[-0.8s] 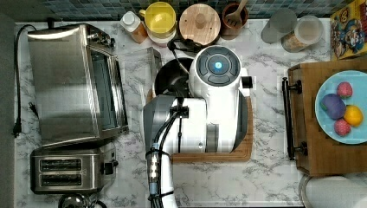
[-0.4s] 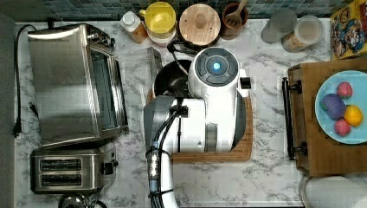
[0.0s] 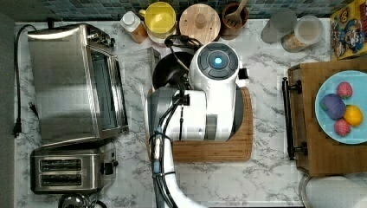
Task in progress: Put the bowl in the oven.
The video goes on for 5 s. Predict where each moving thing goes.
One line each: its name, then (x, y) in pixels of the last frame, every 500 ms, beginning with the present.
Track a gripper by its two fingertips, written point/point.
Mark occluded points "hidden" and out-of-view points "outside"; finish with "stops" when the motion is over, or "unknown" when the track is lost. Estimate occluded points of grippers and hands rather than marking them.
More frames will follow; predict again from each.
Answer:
black bowl: (175, 74) (161, 83) (146, 84) (127, 84) hidden hidden hidden hidden hidden hidden hidden
gripper: (201, 93)/(197, 90) (189, 90)/(185, 89) (172, 84)/(168, 83) (154, 82)/(150, 82) (136, 80)/(131, 80) (131, 77)/(126, 77) (128, 80)/(123, 80) (125, 82)/(120, 82) (113, 83)/(109, 84) (115, 87)/(110, 87) (119, 88)/(105, 86)

